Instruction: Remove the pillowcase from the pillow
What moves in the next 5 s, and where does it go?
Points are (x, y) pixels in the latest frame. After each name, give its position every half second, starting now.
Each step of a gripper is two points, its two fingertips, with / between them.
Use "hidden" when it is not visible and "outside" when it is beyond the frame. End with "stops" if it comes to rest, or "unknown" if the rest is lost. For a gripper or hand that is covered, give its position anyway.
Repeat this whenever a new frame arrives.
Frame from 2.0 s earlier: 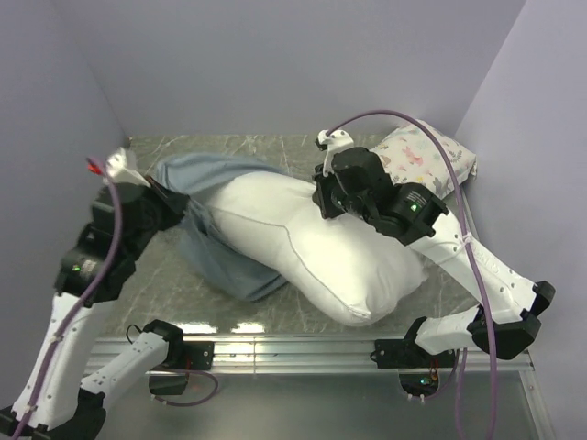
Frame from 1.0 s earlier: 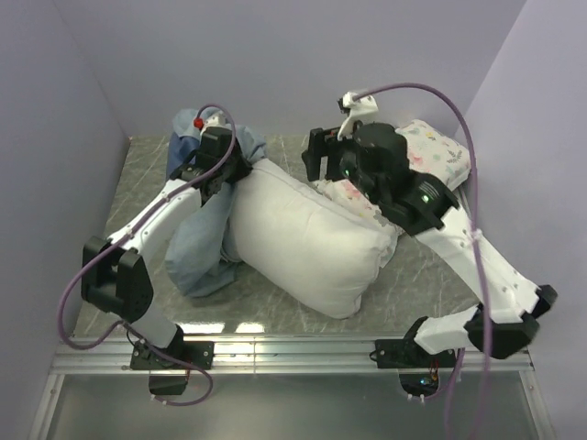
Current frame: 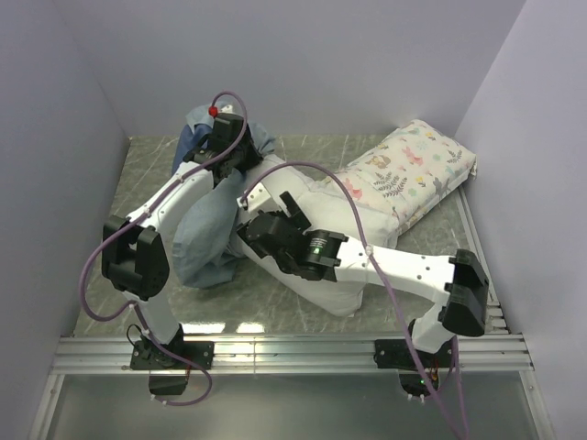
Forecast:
white pillow: (308, 236) (311, 234) (314, 228) (316, 225) (317, 226) (320, 233) (316, 250) (316, 256) (317, 253) (321, 253) (331, 259)
blue pillowcase: (214, 200) (216, 199) (225, 188) (230, 184) (235, 188) (238, 189) (224, 193) (213, 195) (208, 195) (209, 194) (226, 208)
robot's left gripper: (262, 159)/(262, 159) (263, 158)/(263, 158) (254, 151)/(259, 148) (200, 170)/(225, 154) (236, 213)/(260, 202) (240, 194)/(240, 194) (192, 181)/(192, 181) (182, 189)/(182, 189) (176, 198)/(176, 198) (163, 202)/(179, 177) (176, 187)/(200, 167)
robot's right gripper: (260, 232)/(288, 212) (250, 248)/(274, 225) (272, 224)/(272, 224) (282, 213)/(282, 213) (282, 215)/(282, 215) (286, 213)/(286, 213) (301, 217)/(301, 217) (307, 215)/(307, 215) (308, 208)/(308, 208) stops

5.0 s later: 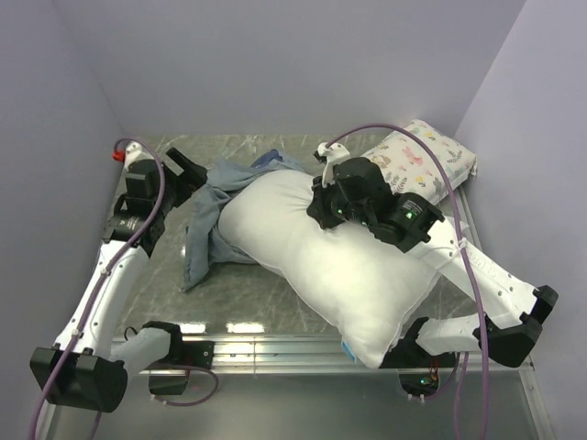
white pillow: (331, 259) (329, 259) (327, 260) (331, 261) (332, 260) (323, 249) (330, 238) (332, 229) (340, 208) (287, 218) (261, 230)
blue pillowcase: (227, 209) (229, 205) (231, 196) (229, 194) (230, 193) (216, 196) (200, 184) (187, 185) (185, 195) (189, 212) (183, 224)
robot's left gripper: (179, 189)/(203, 169) (206, 242)/(222, 229) (218, 232)/(218, 232) (218, 232)/(218, 232) (217, 230)/(217, 230) (186, 206)/(186, 206) (148, 186)/(148, 186) (114, 185)/(114, 185) (108, 178)/(108, 178) (152, 198)/(152, 198) (169, 223)/(187, 203)
robot's right gripper: (309, 209)/(309, 209) (308, 210)/(308, 210) (298, 212)/(316, 204) (244, 254)/(267, 230) (274, 239)/(274, 239) (296, 210)/(296, 210) (323, 191)/(323, 191) (329, 174)/(329, 174) (349, 158)/(349, 158) (269, 158)/(269, 158) (226, 182)/(226, 182)

